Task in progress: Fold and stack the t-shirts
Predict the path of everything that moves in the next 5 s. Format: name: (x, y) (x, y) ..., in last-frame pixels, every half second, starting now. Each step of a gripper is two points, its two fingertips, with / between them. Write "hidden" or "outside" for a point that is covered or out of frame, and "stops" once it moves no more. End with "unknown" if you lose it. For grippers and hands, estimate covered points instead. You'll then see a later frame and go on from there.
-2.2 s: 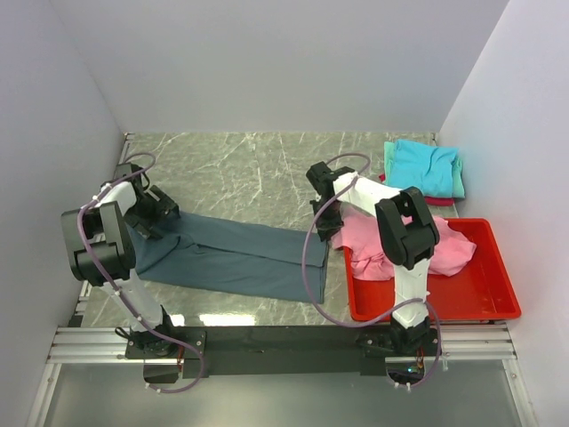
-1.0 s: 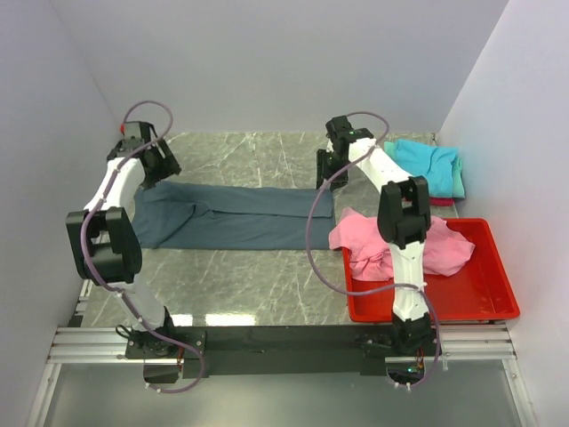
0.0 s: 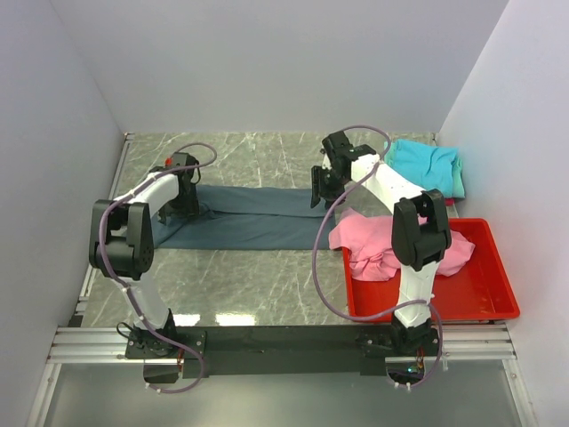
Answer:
robot's left gripper: (167, 224)/(189, 221) (177, 225)/(182, 225) (188, 220)/(188, 220) (162, 218)/(166, 217) (167, 210)/(182, 206) (186, 225)/(196, 222) (183, 216)/(194, 214) (182, 212)/(188, 210) (184, 211)/(184, 211) (183, 203)/(183, 203) (191, 225)/(191, 225)
robot's right gripper: (312, 206)/(325, 207) (312, 206)/(326, 207) (311, 207)/(324, 207) (307, 211)/(320, 211) (303, 214)/(316, 214) (301, 216)/(315, 215) (303, 220)/(316, 220) (302, 222)/(315, 221) (301, 222)/(314, 222) (300, 224)/(313, 224) (297, 226)/(310, 225)

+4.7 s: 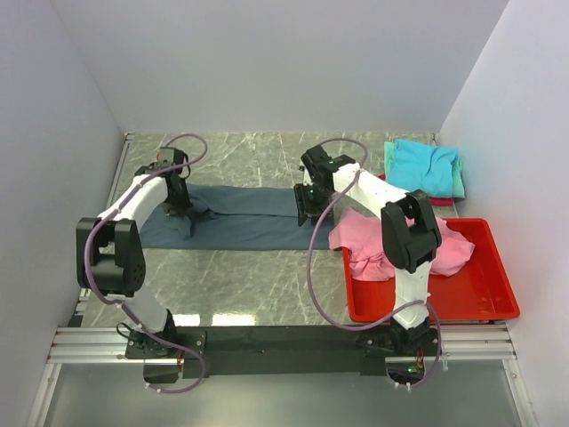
robot's left gripper: (183, 216)/(183, 216) (193, 222)/(194, 222) (163, 227)/(164, 226) (172, 209)/(172, 209) (190, 207)/(192, 206) (190, 215)/(196, 213) (177, 223)/(191, 217) (160, 224)/(175, 219) (151, 200)/(167, 195) (172, 203)/(185, 199) (187, 218)/(198, 215)
robot's right gripper: (299, 225)/(311, 224) (296, 227)/(309, 226) (296, 231)/(309, 229) (294, 233)/(306, 231) (293, 232)/(306, 231) (293, 231)/(305, 230) (293, 232)/(305, 230) (291, 233)/(304, 231) stops

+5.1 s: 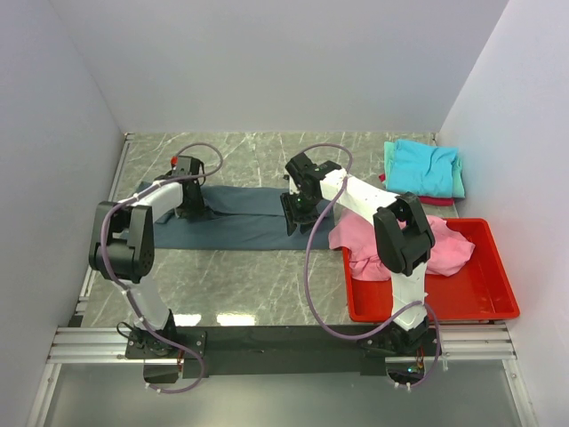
robot's left gripper: (187, 216)/(199, 213) (185, 208)/(196, 205) (190, 207)/(191, 206) (187, 215)/(187, 215) (199, 232)/(199, 232) (201, 239)/(211, 236) (134, 209)/(157, 190) (130, 197)/(150, 178) (136, 198)/(152, 181) (142, 197)/(154, 184) (149, 187)/(151, 184)
robot's right gripper: (288, 235)/(300, 232) (288, 235)/(301, 233) (288, 236)/(300, 234) (287, 236)/(300, 234) (287, 236)/(299, 234) (282, 237)/(294, 234) (243, 221)/(255, 219) (214, 235)/(224, 233) (208, 235)/(218, 233) (204, 240)/(214, 239) (204, 245)/(206, 245)

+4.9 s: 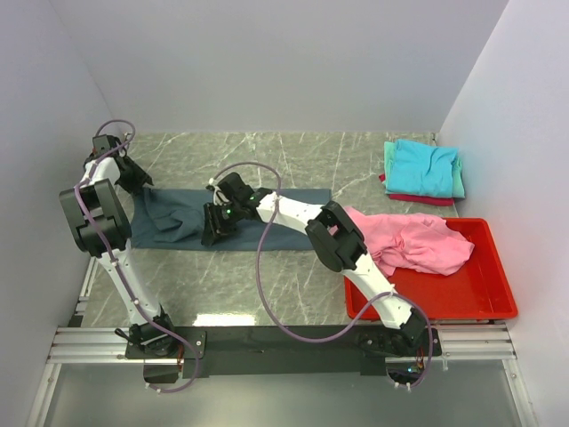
robot's left gripper: (147, 190)/(153, 184) (147, 184)/(147, 184) (149, 180)/(149, 180) (144, 184)/(154, 163) (142, 198)/(155, 175) (146, 214)/(160, 195) (158, 210)/(160, 206) (152, 198)/(152, 198) (141, 221)/(159, 203) (153, 240)/(168, 225) (156, 232)/(167, 221)
robot's right gripper: (202, 244)/(209, 244) (206, 249)/(206, 249) (206, 239)/(206, 239) (212, 237)/(224, 238) (236, 197)/(248, 197) (244, 207)/(256, 206) (246, 209)/(258, 208) (250, 215)/(263, 214) stops

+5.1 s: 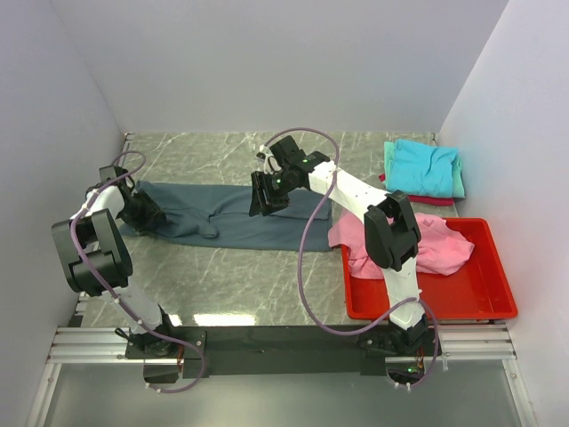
robot's left gripper: (156, 232)/(167, 221) (156, 230)/(167, 219) (155, 227)/(166, 216) (157, 230)/(167, 220) (157, 232)/(168, 222) (163, 231)/(163, 231) (156, 232)/(156, 232) (157, 232)/(157, 232) (158, 240)/(159, 238) (126, 233)/(139, 219) (174, 224)/(190, 205)
robot's right gripper: (250, 215)/(262, 214) (250, 215)/(262, 214) (249, 214)/(261, 213) (248, 213)/(260, 213) (248, 214)/(260, 213) (248, 214)/(260, 213) (248, 214)/(260, 213) (248, 214)/(260, 214) (248, 215)/(260, 214) (254, 215)/(266, 213) (287, 204)/(301, 203)

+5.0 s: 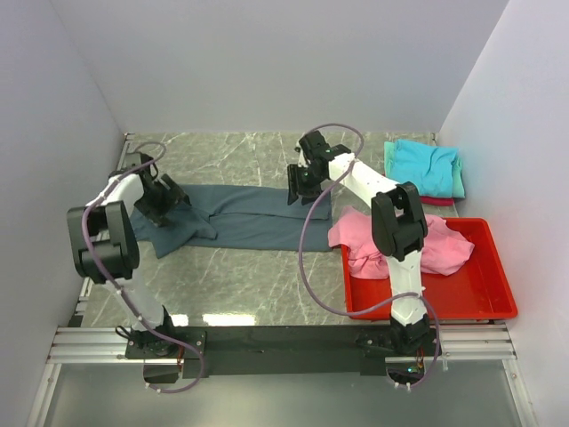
dark blue-grey t-shirt: (226, 218) (229, 213) (230, 206) (227, 217) (225, 222) stops
robot's left gripper: (174, 224)/(190, 205) (177, 217)/(193, 198) (177, 189)/(193, 172) (184, 176)/(202, 162) (198, 166)/(218, 153) (156, 174)/(174, 157) (168, 184)/(182, 170) (169, 185)/(180, 175) (177, 177)/(179, 176) (166, 155)/(172, 150) (161, 185)/(182, 171)
robot's right gripper: (288, 204)/(301, 203) (290, 215)/(303, 215) (271, 232)/(283, 231) (245, 268)/(257, 264) (234, 285)/(246, 279) (242, 247)/(255, 242) (248, 239)/(261, 234) stops

